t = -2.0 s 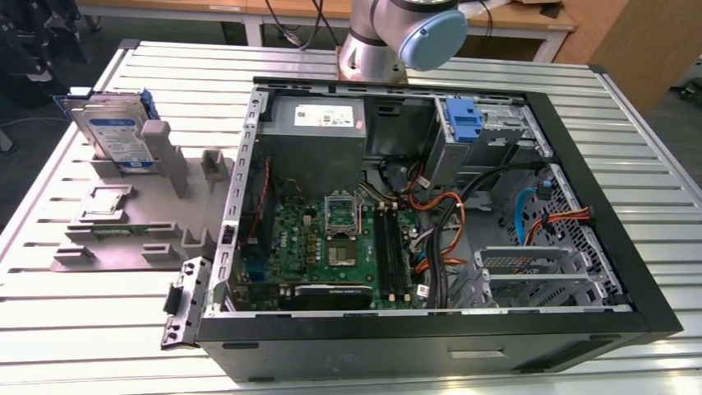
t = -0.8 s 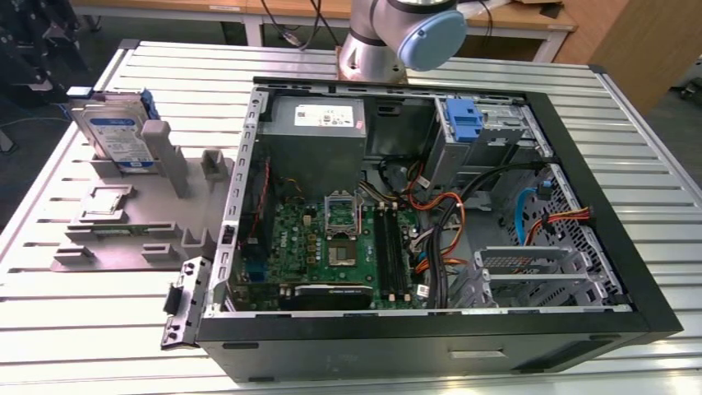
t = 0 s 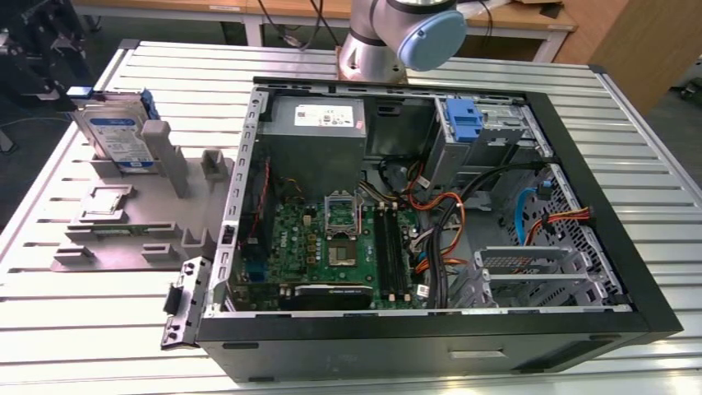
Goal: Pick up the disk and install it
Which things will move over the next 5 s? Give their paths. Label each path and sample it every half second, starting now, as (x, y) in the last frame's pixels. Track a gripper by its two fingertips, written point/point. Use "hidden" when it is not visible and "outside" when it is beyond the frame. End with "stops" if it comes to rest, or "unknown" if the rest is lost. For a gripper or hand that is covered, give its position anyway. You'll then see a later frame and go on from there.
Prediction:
black robot gripper: (73, 110)/(88, 82) (76, 113)/(91, 85) (79, 117)/(93, 88) (82, 121)/(96, 91) (83, 123)/(98, 92) stops

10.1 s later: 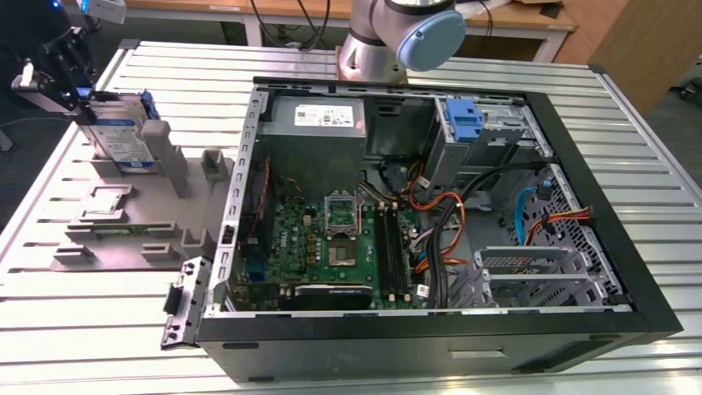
hard disk in blue caddy: (116, 131) (116, 130) (116, 128) (115, 126) (115, 126) (115, 125) (114, 123) (113, 121) (113, 119) stops
black robot gripper: (91, 123)/(95, 106) (91, 122)/(95, 106) (90, 121)/(95, 104) (89, 118)/(93, 102) (89, 118)/(93, 102) (88, 118)/(93, 101) (87, 116)/(91, 99) (85, 114)/(90, 97) (84, 111)/(88, 95) (82, 109)/(87, 92) (80, 105)/(85, 89)

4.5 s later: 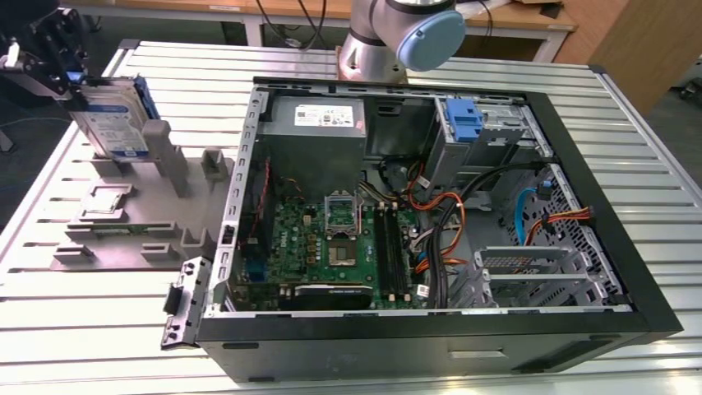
hard disk in blue caddy: (112, 117) (111, 114) (109, 111) (108, 108) (107, 105) (106, 104) (106, 102) stops
black robot gripper: (82, 109)/(87, 92) (80, 105)/(85, 89) (77, 101)/(83, 85) (75, 97)/(80, 81) (73, 94)/(78, 78) (71, 92)/(77, 75) (70, 90)/(75, 73) (68, 88)/(74, 72) stops

